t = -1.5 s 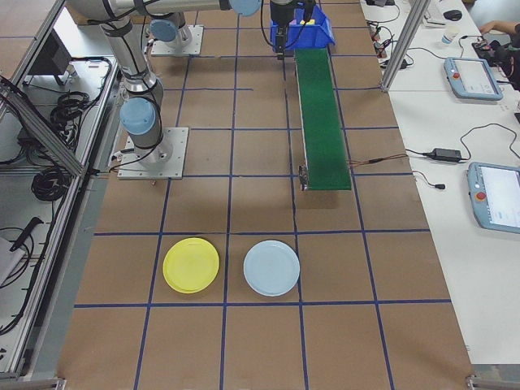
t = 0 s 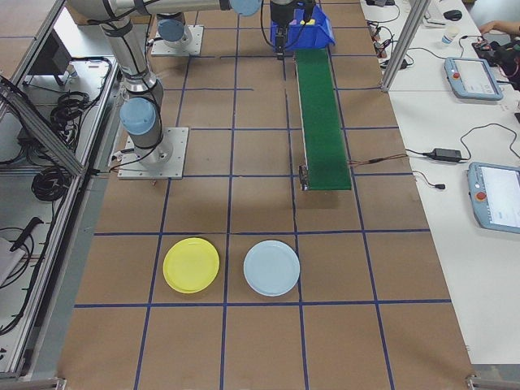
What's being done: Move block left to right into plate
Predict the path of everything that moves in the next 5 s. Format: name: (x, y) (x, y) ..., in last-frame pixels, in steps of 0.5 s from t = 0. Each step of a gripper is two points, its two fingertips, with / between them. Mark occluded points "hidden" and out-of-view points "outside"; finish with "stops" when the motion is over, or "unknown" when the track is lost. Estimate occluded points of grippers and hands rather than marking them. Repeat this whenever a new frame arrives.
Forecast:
right gripper: (306, 24)/(306, 19) (306, 24)/(306, 19) (306, 24)/(306, 19) (305, 24)/(306, 19) (305, 24)/(306, 19) (305, 24)/(306, 19) (305, 24)/(306, 19) (305, 24)/(306, 19) (306, 31)/(307, 25) (308, 44)/(308, 37) (309, 43)/(309, 36)

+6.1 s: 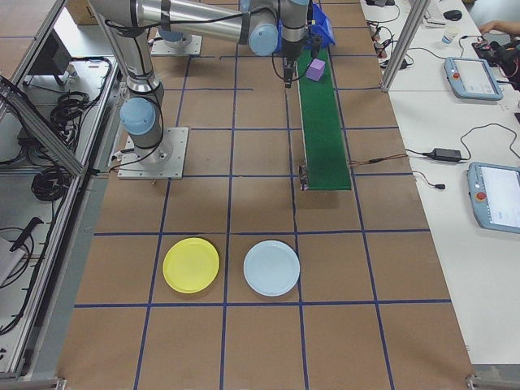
purple block: (315, 70) hidden hidden hidden hidden hidden (320, 103) (321, 109) (321, 114) (322, 119) (322, 125)
yellow block: (309, 25) hidden hidden (309, 25) (311, 22) (314, 18) (317, 15) (311, 38) (310, 47) (311, 52) (311, 56)
left gripper: (288, 88)/(289, 77) (309, 106)/(312, 95) (322, 126)/(324, 114) (333, 146)/(335, 134) (332, 146)/(334, 134) (330, 145)/(332, 134) (328, 145)/(331, 133) (327, 145)/(331, 133) (325, 141)/(329, 129) (322, 136)/(327, 124) (320, 134)/(327, 122)
right gripper: (309, 22)/(309, 16) (308, 19)/(308, 14) (308, 22)/(308, 16) (307, 25)/(307, 19) (309, 22)/(310, 16) (310, 19)/(313, 13) (312, 16)/(316, 9) (307, 37)/(311, 31) outside outside outside

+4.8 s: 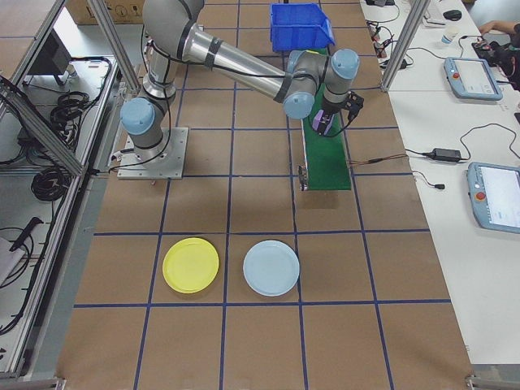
purple block: (322, 123) (323, 129) (324, 134) (328, 138) (331, 142) (328, 166) (307, 209) (282, 245) (275, 255) (268, 266) (266, 271)
yellow block: (311, 56) hidden hidden hidden hidden hidden (314, 89) (315, 95) (316, 100) (317, 106) (317, 111)
left gripper: (319, 133)/(326, 121) (322, 136)/(328, 124) (325, 139)/(330, 128) (326, 145)/(332, 133) (328, 150)/(333, 138) (325, 174)/(330, 162) (306, 219)/(309, 206) (287, 250)/(289, 237) (293, 247)/(294, 232) (298, 243)/(299, 228) (307, 216)/(307, 202)

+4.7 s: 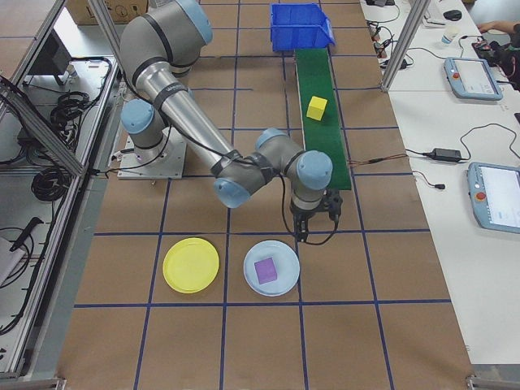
yellow block: (317, 108) (317, 113) (318, 119) (318, 124) (320, 129) (321, 134) (324, 136) (321, 141) (270, 189) (220, 237) (192, 260)
left gripper: (301, 241)/(301, 227) (310, 199)/(312, 186) (320, 157)/(323, 145) (324, 138)/(328, 126) (321, 140)/(326, 129) (318, 142)/(325, 131) (320, 144)/(326, 132) (317, 149)/(324, 138) (265, 197)/(275, 186) (212, 245)/(226, 235) (185, 268)/(199, 257)

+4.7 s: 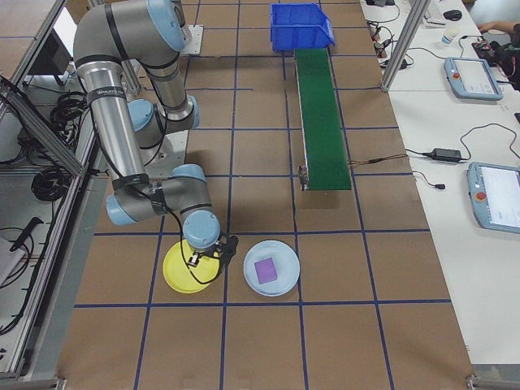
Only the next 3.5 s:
yellow block: (200, 256) (187, 263) (179, 267) stops
left gripper: (192, 264)/(206, 253) (180, 271)/(194, 259) (184, 255)/(196, 243) (218, 196)/(227, 184) (252, 137)/(258, 125) (275, 91)/(279, 80) (272, 74)/(276, 64) (273, 67)/(275, 58)

